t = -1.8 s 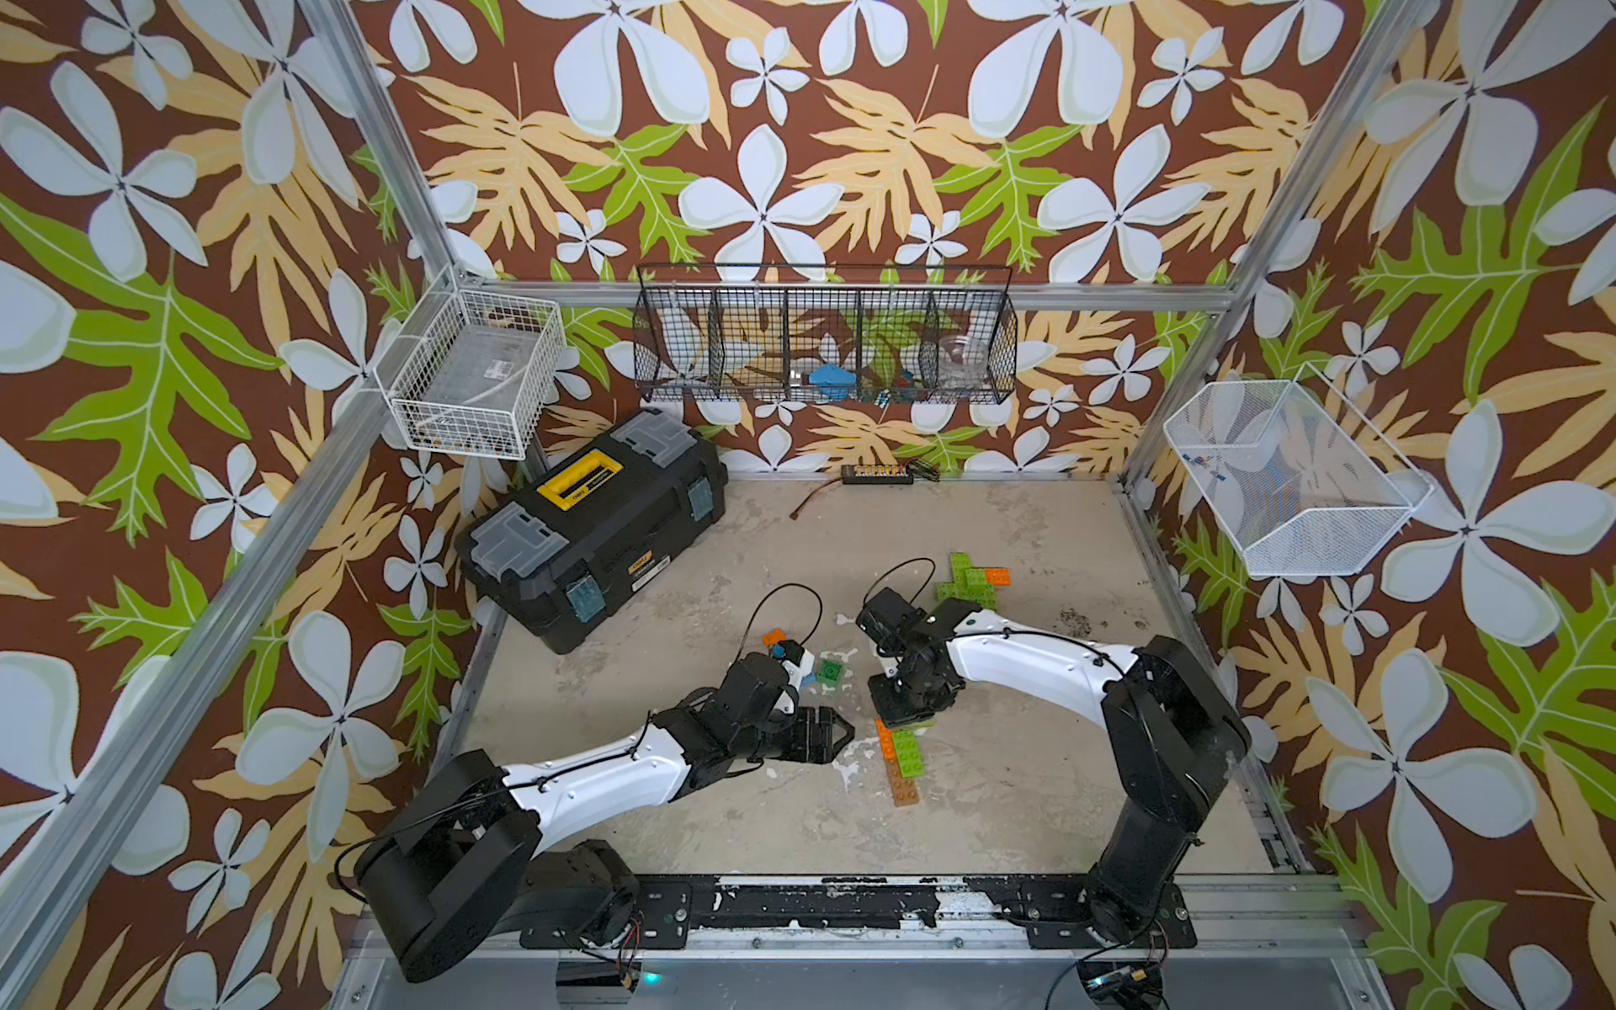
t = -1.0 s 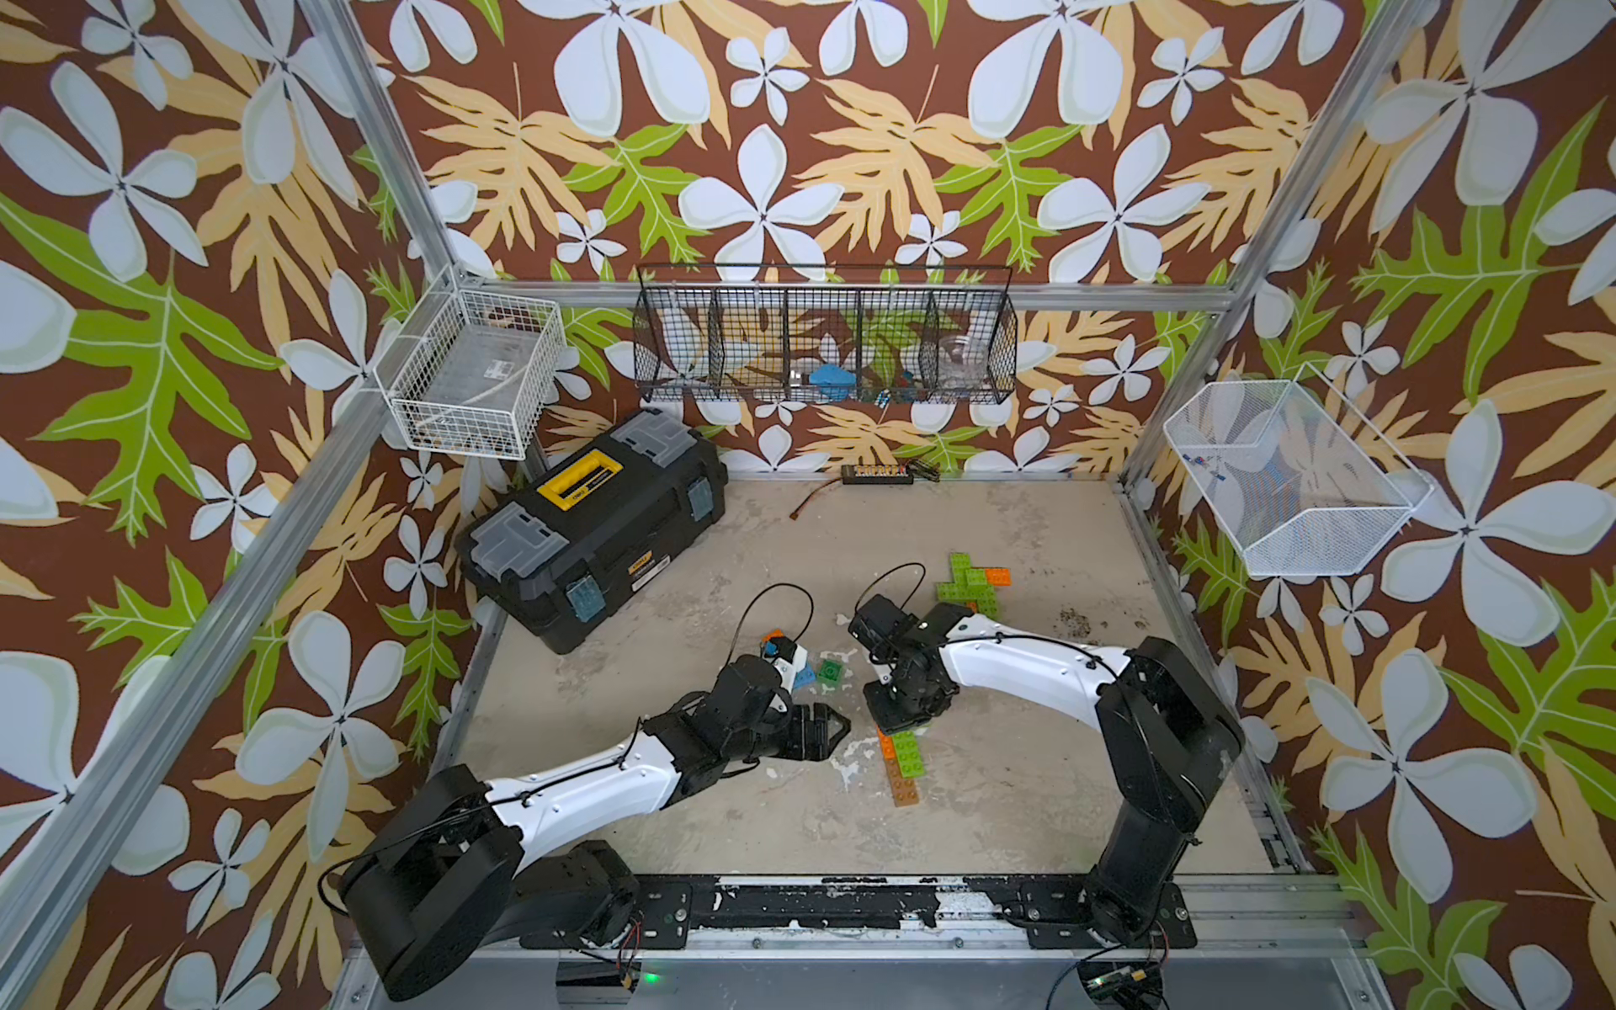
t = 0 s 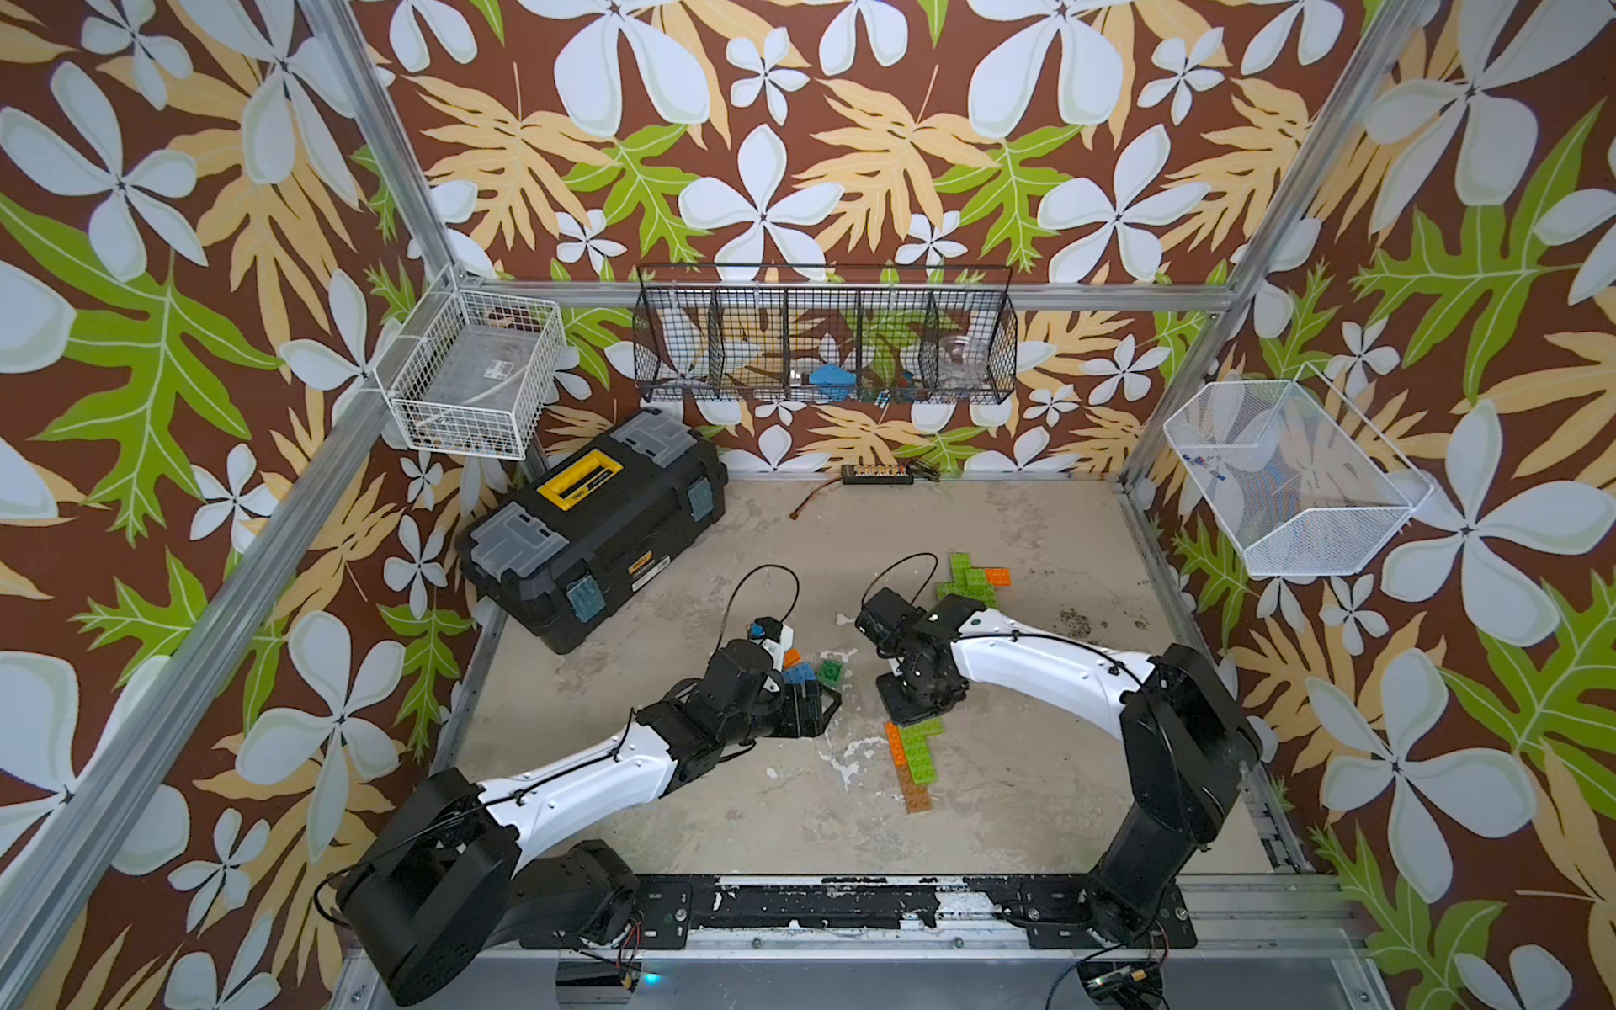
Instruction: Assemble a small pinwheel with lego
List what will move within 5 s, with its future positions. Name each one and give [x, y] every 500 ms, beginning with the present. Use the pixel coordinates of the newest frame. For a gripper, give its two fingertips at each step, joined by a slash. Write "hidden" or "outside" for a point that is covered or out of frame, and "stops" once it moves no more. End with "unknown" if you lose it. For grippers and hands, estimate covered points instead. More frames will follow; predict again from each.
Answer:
orange lego brick: [783, 649] [783, 649] [783, 649] hidden [866, 660] [876, 695] [876, 697] [873, 697] stops
robot's left gripper: [797, 700]/[840, 700] [777, 677]/[809, 675] [763, 647]/[794, 643] [793, 644]/[808, 643] [859, 667]/[874, 668] [870, 694]/[891, 695] [844, 684]/[869, 685] [782, 686]/[809, 685] [776, 705]/[803, 703] [791, 730]/[819, 732] [791, 728]/[819, 730]
robot's right gripper: [904, 715]/[916, 711] [885, 686]/[900, 682] [886, 673]/[901, 669] [911, 674]/[926, 671] [925, 672]/[940, 670] [932, 676]/[948, 675] [908, 683]/[923, 683] [868, 690]/[893, 690] [850, 685]/[870, 685] [872, 701]/[882, 699] [864, 706]/[876, 703]

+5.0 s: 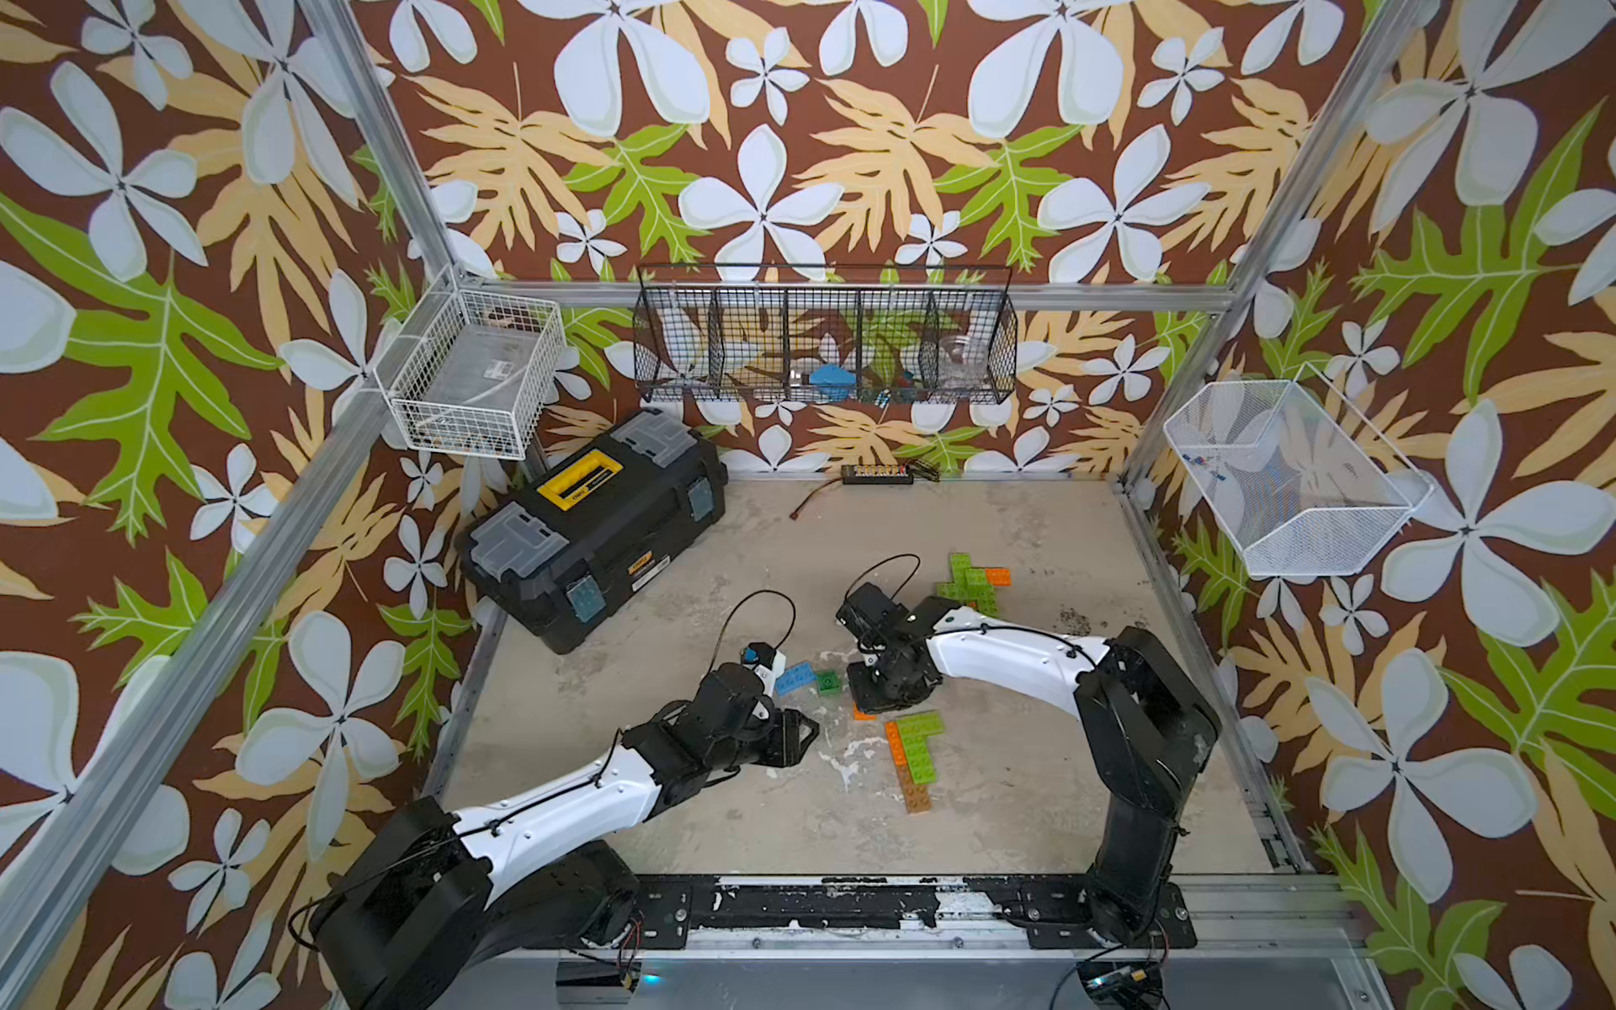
orange lego brick: [861, 699] hidden hidden hidden hidden hidden hidden hidden hidden [884, 727] [883, 728]
robot's left gripper: [791, 728]/[819, 730] [792, 727]/[819, 730] [791, 728]/[819, 731] [791, 730]/[818, 732] [797, 739]/[824, 742] [803, 740]/[830, 744] [806, 739]/[833, 744] [808, 737]/[834, 742] [805, 733]/[833, 738] [772, 698]/[807, 700] [805, 715]/[830, 720]
robot's right gripper: [864, 706]/[876, 703] [869, 707]/[881, 704] [870, 708]/[876, 706] [861, 720]/[866, 718] [873, 726]/[878, 725] [885, 725]/[890, 724] [888, 726]/[894, 725] [892, 733]/[898, 732] [892, 737]/[899, 736] [873, 715]/[893, 711] [878, 725]/[893, 721]

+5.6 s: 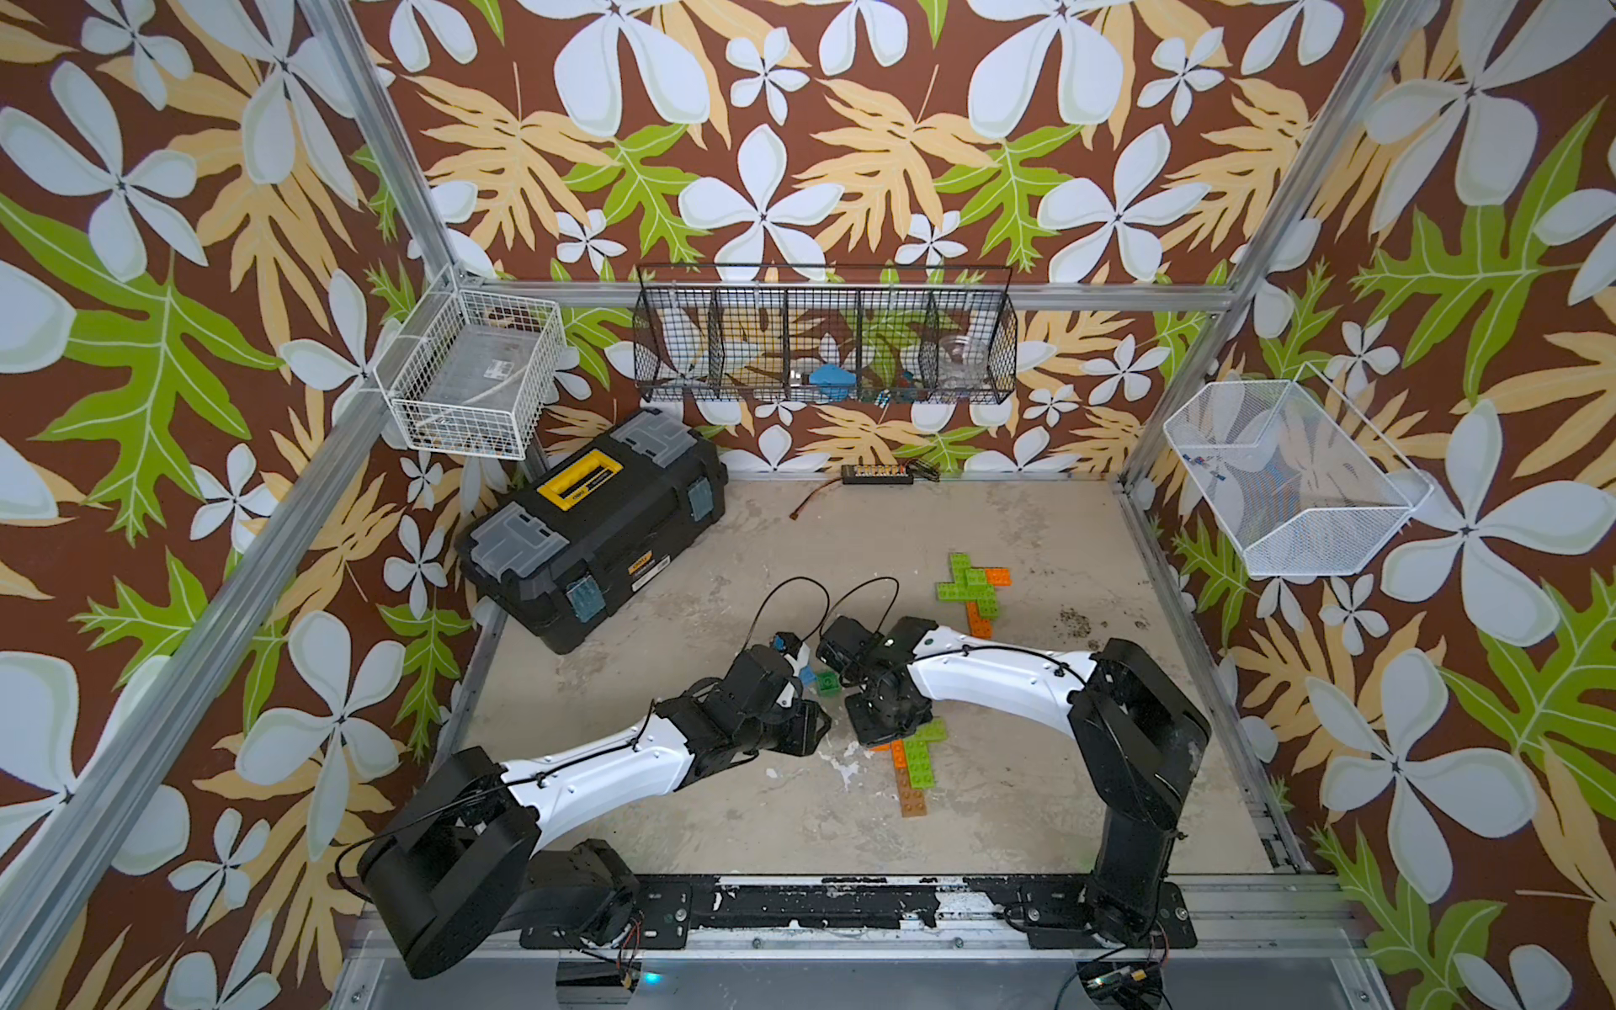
robot's left gripper: [805, 720]/[830, 724] [796, 728]/[821, 732] [796, 719]/[820, 720] [796, 720]/[820, 721] [798, 720]/[822, 721] [799, 719]/[823, 720] [773, 719]/[794, 715] [760, 700]/[776, 689] [762, 700]/[776, 690] [793, 737]/[812, 733] [802, 749]/[824, 749]

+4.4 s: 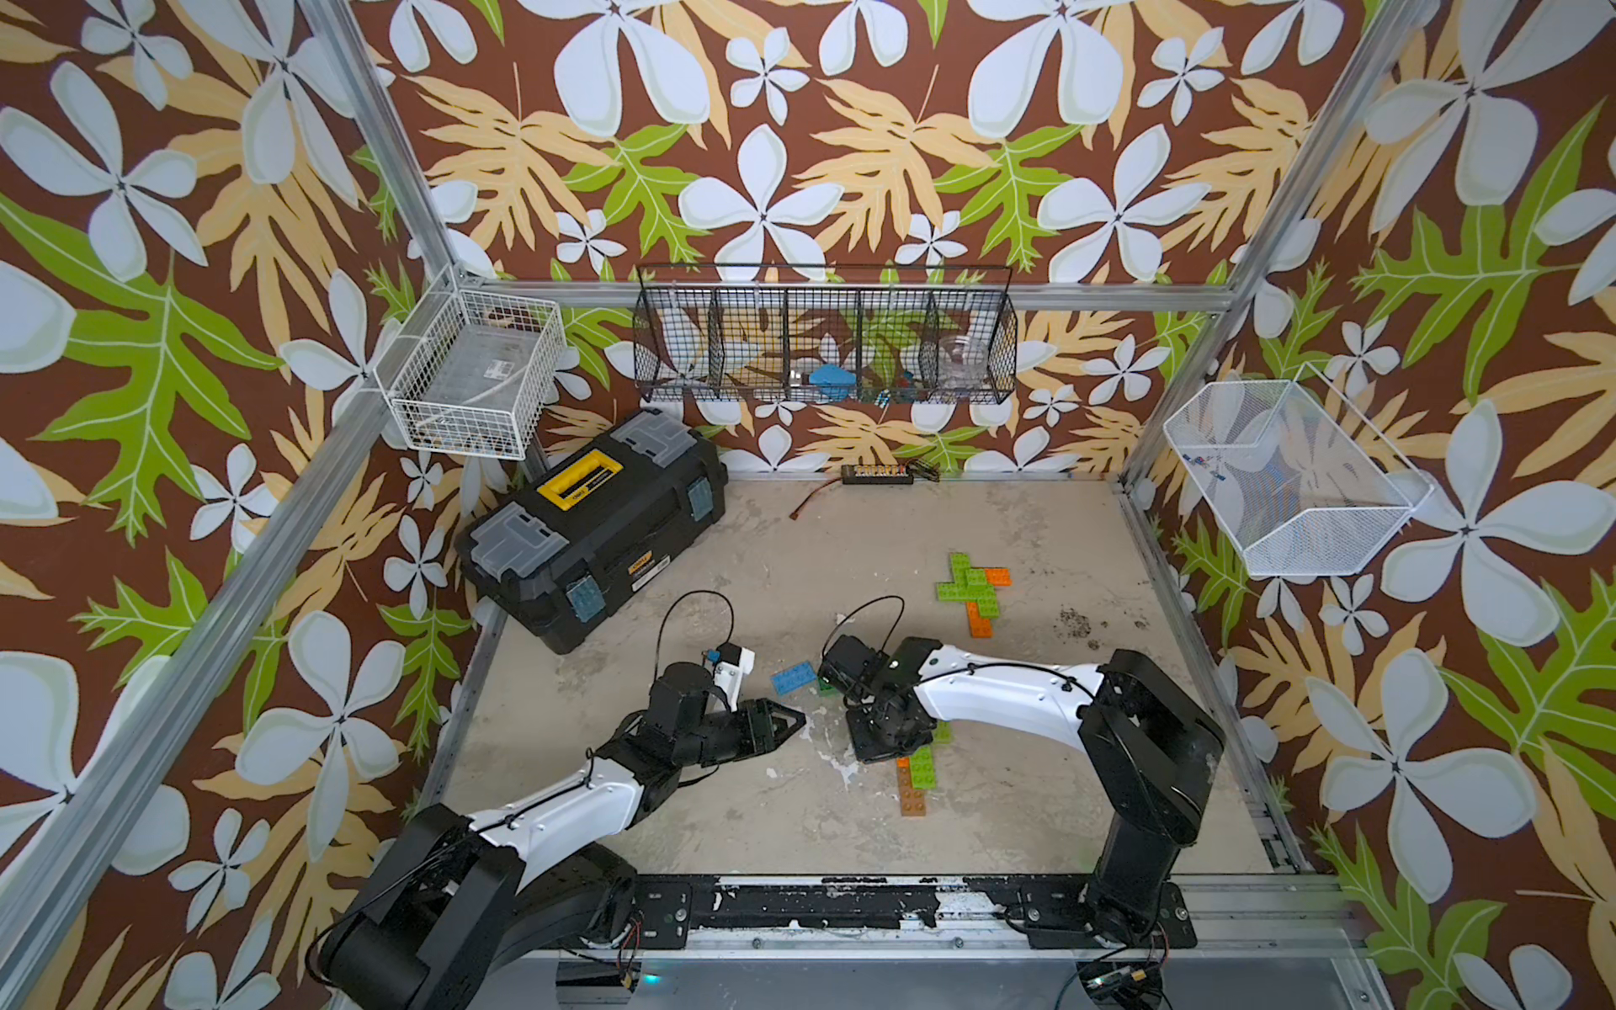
robot's left gripper: [786, 724]/[804, 719] [802, 754]/[824, 753] [808, 745]/[831, 747] [810, 750]/[833, 752] [811, 750]/[834, 753] [811, 750]/[834, 753] [812, 748]/[835, 751] [801, 738]/[826, 740] [784, 720]/[811, 719] [771, 684]/[797, 683] [789, 660]/[805, 661]
robot's right gripper: [878, 752]/[886, 750] [882, 753]/[887, 752] [891, 739]/[896, 738] [896, 735]/[900, 735] [901, 734]/[905, 734] [902, 737]/[906, 737] [898, 731]/[902, 731] [885, 724]/[889, 723] [876, 712]/[885, 710] [881, 699]/[888, 697] [913, 688]/[918, 687]

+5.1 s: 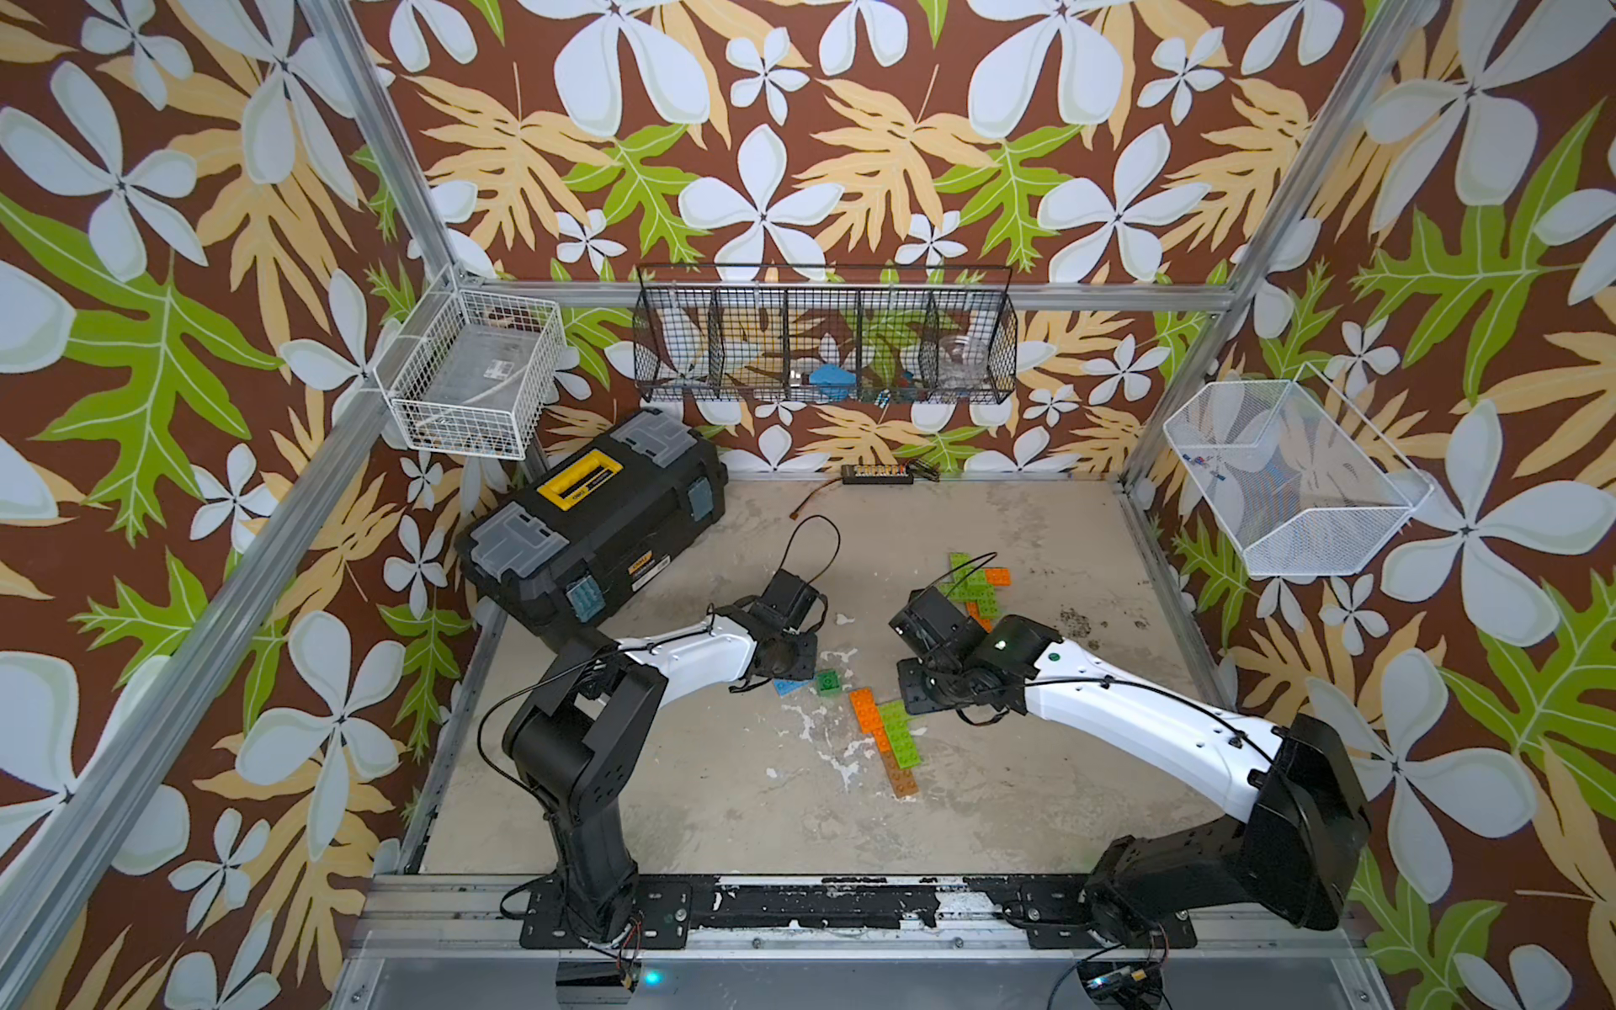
blue lego brick: [793, 679] [790, 710] [821, 803] stops
robot's left gripper: [790, 661]/[805, 663] [793, 695]/[807, 697] [813, 772]/[831, 774] [770, 736]/[792, 732] [755, 760]/[775, 753] stops
robot's right gripper: [915, 688]/[920, 687] [915, 687]/[919, 687] [904, 717]/[909, 716] [832, 773]/[839, 767] [828, 786]/[835, 777] stops

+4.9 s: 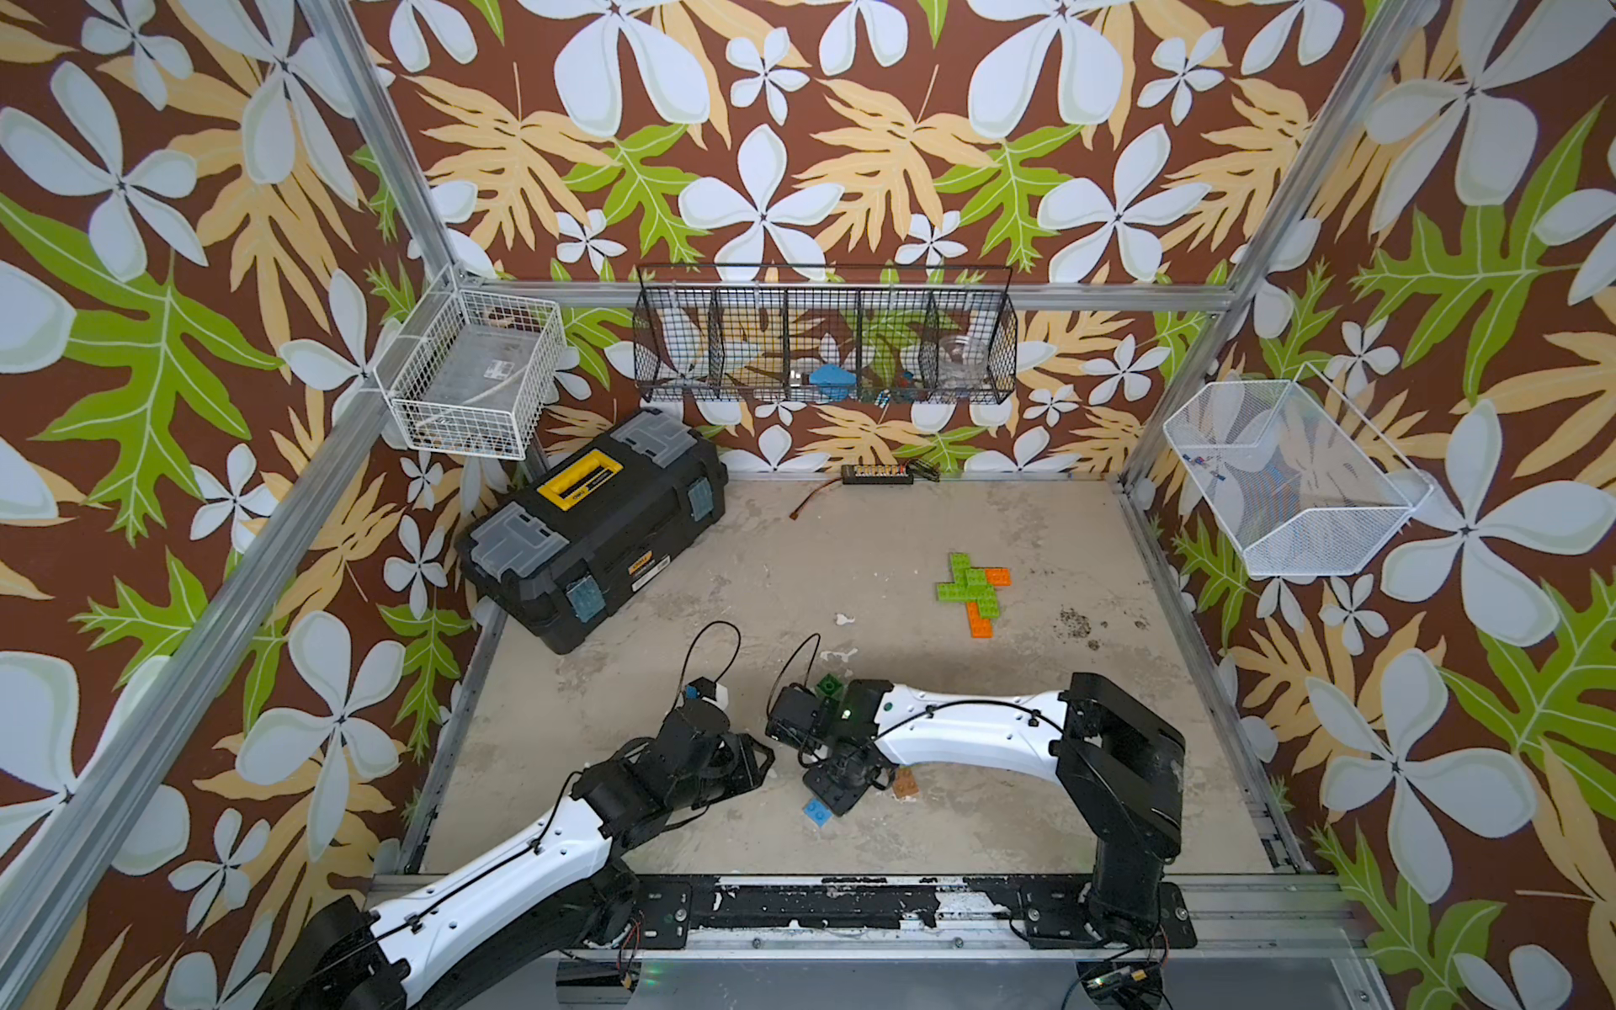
blue lego brick: [826, 803] [828, 803] [841, 779] [853, 755] [861, 747] stops
robot's left gripper: [754, 763]/[773, 756] [756, 761]/[775, 754] [761, 753]/[779, 747] [796, 750]/[815, 752] [806, 755]/[825, 758] [809, 752]/[828, 755] [810, 751]/[828, 754] [808, 751]/[826, 754] [776, 700]/[797, 698] [798, 681]/[832, 692] [793, 698]/[827, 714]
robot's right gripper: [838, 790]/[846, 781] [840, 790]/[847, 782] [843, 782]/[847, 779] [864, 746]/[868, 745] [879, 743]/[883, 742] [882, 744]/[887, 742] [881, 745]/[887, 743] [879, 743]/[888, 740] [844, 696]/[861, 686] [907, 659]/[928, 654] [913, 663]/[934, 658]

